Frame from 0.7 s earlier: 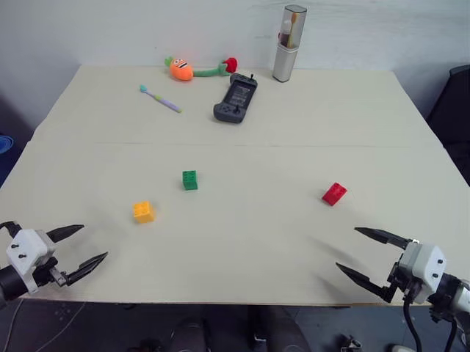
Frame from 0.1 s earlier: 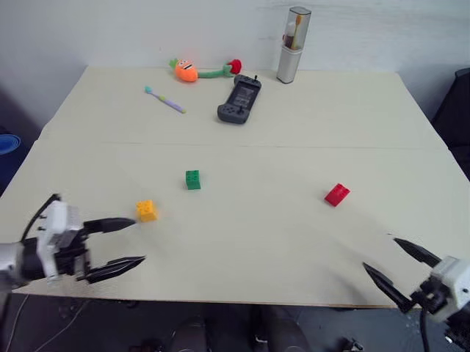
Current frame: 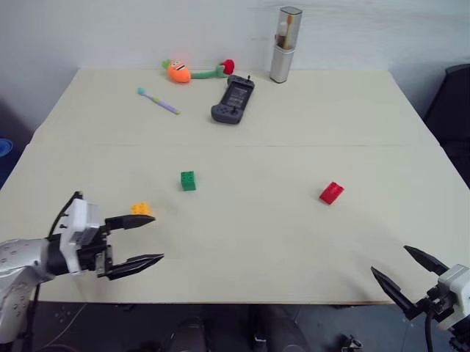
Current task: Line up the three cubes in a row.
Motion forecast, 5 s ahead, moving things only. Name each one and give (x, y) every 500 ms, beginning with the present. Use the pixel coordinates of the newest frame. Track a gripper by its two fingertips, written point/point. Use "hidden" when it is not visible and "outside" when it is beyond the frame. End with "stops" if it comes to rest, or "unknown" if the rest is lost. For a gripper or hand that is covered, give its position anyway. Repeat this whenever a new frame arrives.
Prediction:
red toy brick: (331, 193) (317, 198) (302, 203) (288, 210) (283, 218) (286, 219) (288, 219) (288, 218) (288, 217) (286, 216) (283, 216)
green toy brick: (188, 180) (188, 180) (188, 180) (188, 180) (189, 180) (193, 179) (194, 179) (193, 178) (194, 178) (213, 190) (241, 209)
left gripper: (156, 219)/(164, 255) (165, 217)/(174, 253) (174, 215)/(184, 251) (181, 213)/(192, 249) (145, 214)/(161, 247) (94, 200)/(116, 227) (142, 159)/(156, 185) (185, 158)/(192, 184) (198, 168)/(203, 188) (214, 182)/(216, 199) (244, 200)/(242, 218)
right gripper: (403, 246)/(370, 267) (360, 229)/(339, 248) (318, 212)/(308, 230) (281, 201)/(280, 218) (291, 198)/(288, 223) (320, 183)/(311, 219) (319, 177)/(308, 215) (322, 178)/(307, 216) (326, 183)/(309, 219) (328, 192)/(314, 229) (331, 205)/(320, 245)

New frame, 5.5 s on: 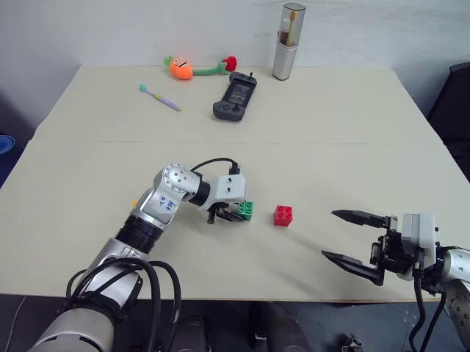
yellow toy brick: (142, 209) (142, 209) hidden hidden (141, 212) (141, 213) (153, 211) (185, 212) (202, 216) (202, 212) (200, 213)
left gripper: (246, 203)/(245, 219) (244, 204)/(243, 224) (245, 190)/(244, 221) (144, 199)/(158, 223) (81, 205)/(105, 224) (115, 202)/(129, 224) (152, 201)/(155, 221) (185, 202)/(186, 218) (204, 206)/(203, 223) (191, 201)/(191, 223) (153, 212)/(152, 244)
right gripper: (331, 212)/(321, 251) (331, 211)/(321, 250) (326, 209)/(317, 248) (309, 199)/(301, 239) (296, 192)/(289, 233) (297, 193)/(290, 233) (303, 195)/(296, 235) (306, 200)/(298, 239) (306, 202)/(296, 240) (312, 202)/(302, 242) (330, 207)/(324, 246)

